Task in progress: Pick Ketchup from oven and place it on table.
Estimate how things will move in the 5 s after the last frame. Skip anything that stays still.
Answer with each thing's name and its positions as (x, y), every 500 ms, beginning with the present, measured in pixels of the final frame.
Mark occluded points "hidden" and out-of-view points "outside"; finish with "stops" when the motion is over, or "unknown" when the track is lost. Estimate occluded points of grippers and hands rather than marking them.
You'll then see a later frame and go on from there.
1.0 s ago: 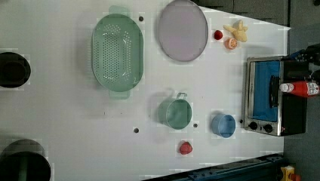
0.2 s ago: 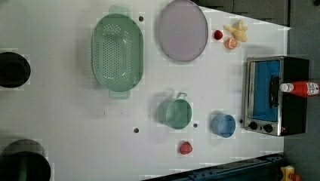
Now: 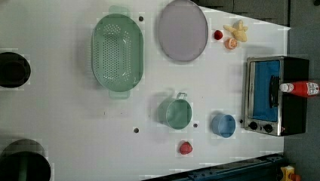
red ketchup bottle: (303, 89) (303, 89) (303, 89) (303, 89) (303, 89) (303, 87) (308, 88) (315, 88) (318, 85) (316, 81) (279, 86)

